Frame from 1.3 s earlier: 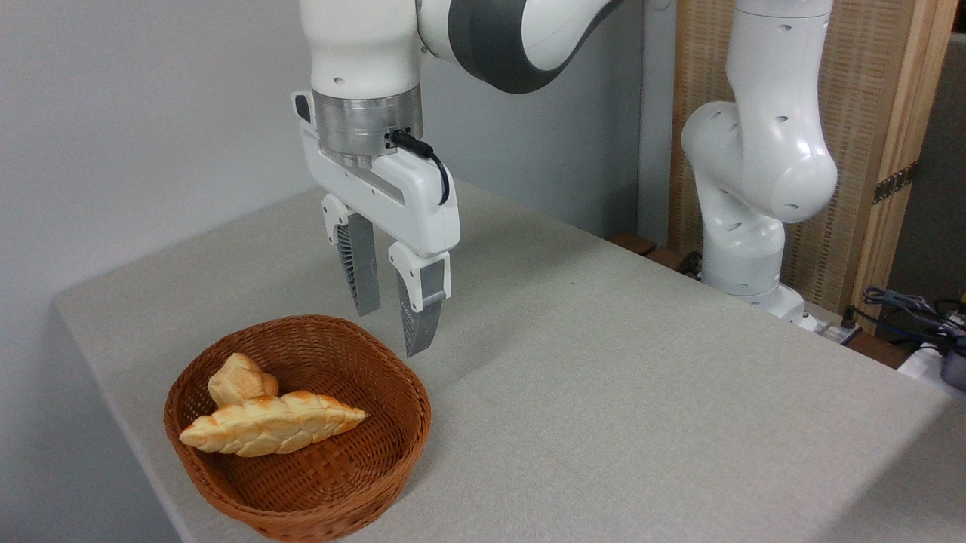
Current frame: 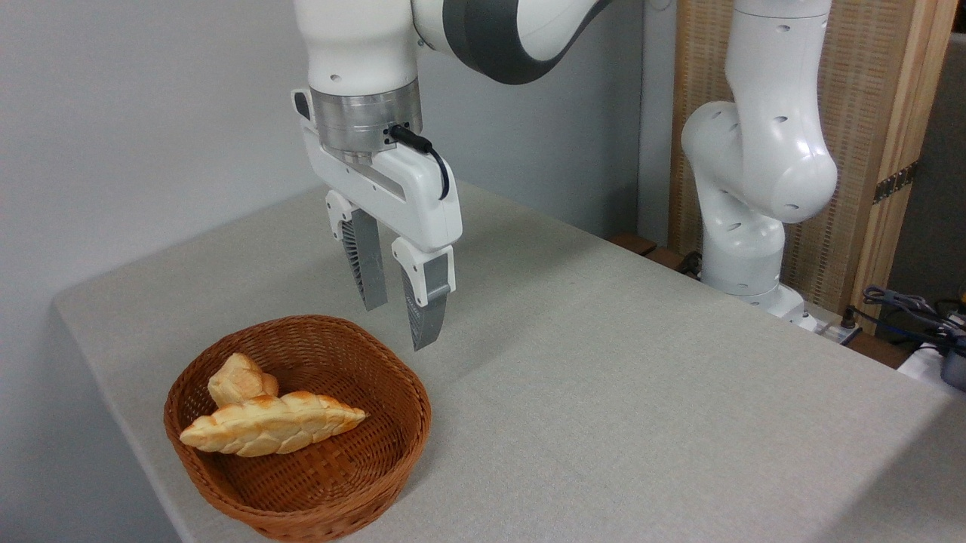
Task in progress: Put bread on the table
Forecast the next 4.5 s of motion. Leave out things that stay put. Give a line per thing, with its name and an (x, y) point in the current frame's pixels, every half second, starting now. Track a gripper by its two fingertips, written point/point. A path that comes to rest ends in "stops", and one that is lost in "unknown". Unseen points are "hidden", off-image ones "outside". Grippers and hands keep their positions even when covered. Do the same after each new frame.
long braided bread: (272, 424) (272, 424) (272, 424) (272, 424) (272, 424) (285, 417) (350, 370) (405, 340) (445, 336) (485, 333)
robot gripper: (376, 306)/(424, 347) (346, 333)/(386, 375) (315, 359)/(349, 404) (291, 384)/(318, 430) (292, 401)/(316, 441) (306, 393)/(320, 416) (366, 339)/(383, 360) (406, 304)/(428, 328) (417, 299)/(445, 330) (429, 293)/(462, 332)

